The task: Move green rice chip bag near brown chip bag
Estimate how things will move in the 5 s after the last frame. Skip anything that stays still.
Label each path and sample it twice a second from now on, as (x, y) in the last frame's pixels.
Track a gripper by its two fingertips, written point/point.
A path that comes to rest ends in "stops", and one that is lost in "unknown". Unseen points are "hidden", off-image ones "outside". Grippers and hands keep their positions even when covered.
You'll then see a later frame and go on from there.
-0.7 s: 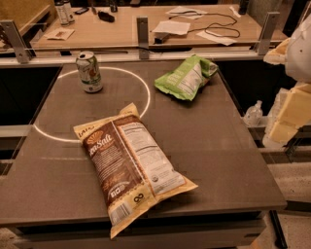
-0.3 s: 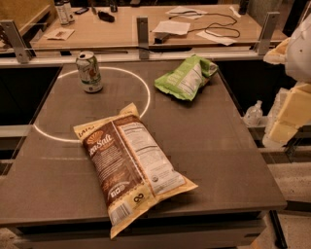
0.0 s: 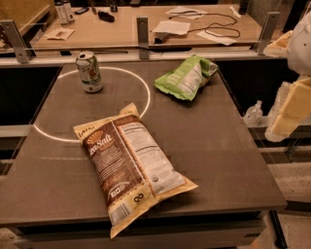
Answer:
robot gripper with yellow fingers: (265, 52)/(272, 138) (251, 55)/(271, 133) (236, 60)/(268, 133) (218, 62)/(253, 130) (200, 61)/(237, 122) (187, 56)/(225, 111) (185, 50)/(221, 101) (183, 44)/(217, 91) (181, 46)/(216, 88) (180, 50)/(215, 89) (178, 51)/(214, 90)

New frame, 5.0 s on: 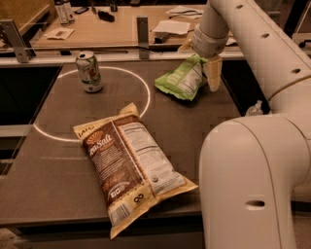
green rice chip bag: (187, 78) (186, 78) (186, 78) (185, 78) (183, 76) (181, 74) (176, 73) (170, 73) (164, 81) (156, 95) (149, 111)
robot gripper with yellow fingers: (178, 51)/(214, 90) (180, 56)/(209, 88) (181, 62)/(204, 87) (181, 64)/(200, 85) (180, 62)/(197, 82) (178, 60)/(194, 80) (174, 59)/(189, 79) (170, 58)/(183, 80) (164, 66)/(175, 90) (157, 79)/(165, 104) (150, 95)/(156, 118)

